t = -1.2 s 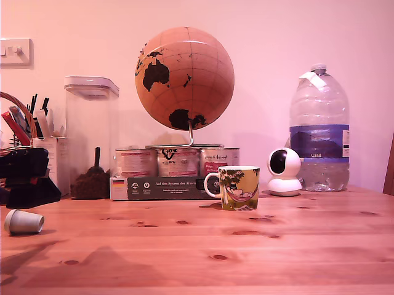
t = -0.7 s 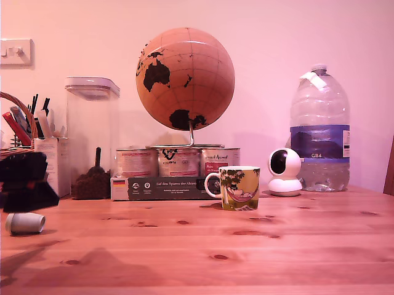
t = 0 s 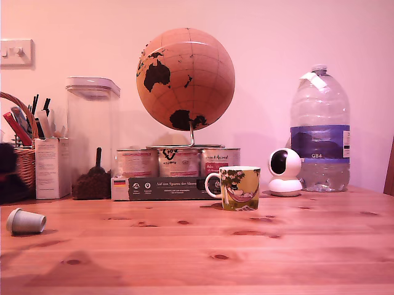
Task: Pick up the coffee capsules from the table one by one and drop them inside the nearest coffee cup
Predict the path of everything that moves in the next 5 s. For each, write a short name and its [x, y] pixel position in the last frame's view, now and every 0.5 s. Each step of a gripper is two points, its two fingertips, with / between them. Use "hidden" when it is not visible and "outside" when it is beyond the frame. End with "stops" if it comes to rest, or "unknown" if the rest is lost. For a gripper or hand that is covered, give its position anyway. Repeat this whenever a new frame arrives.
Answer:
gripper: outside/[33, 186] outside/[15, 192] outside/[19, 203] outside/[28, 213] outside/[36, 215] outside/[40, 222] [5, 219]/[48, 219] [10, 223]/[51, 222] [10, 225]/[45, 224] [14, 225]/[41, 224] [51, 200]/[73, 197]

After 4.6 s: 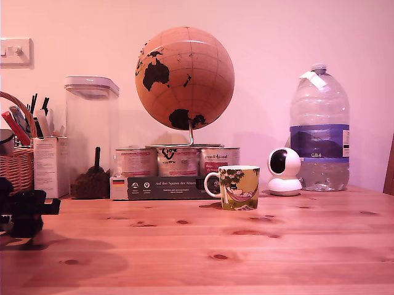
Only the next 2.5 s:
white coffee capsule: [20, 224] hidden [59, 125] [85, 106] [122, 87] [169, 85]
gripper: [16, 225]/[43, 224] [56, 189]/[77, 186] [65, 139]/[84, 132] [88, 90]/[106, 80] [128, 91]/[146, 81] [173, 95]/[191, 86]

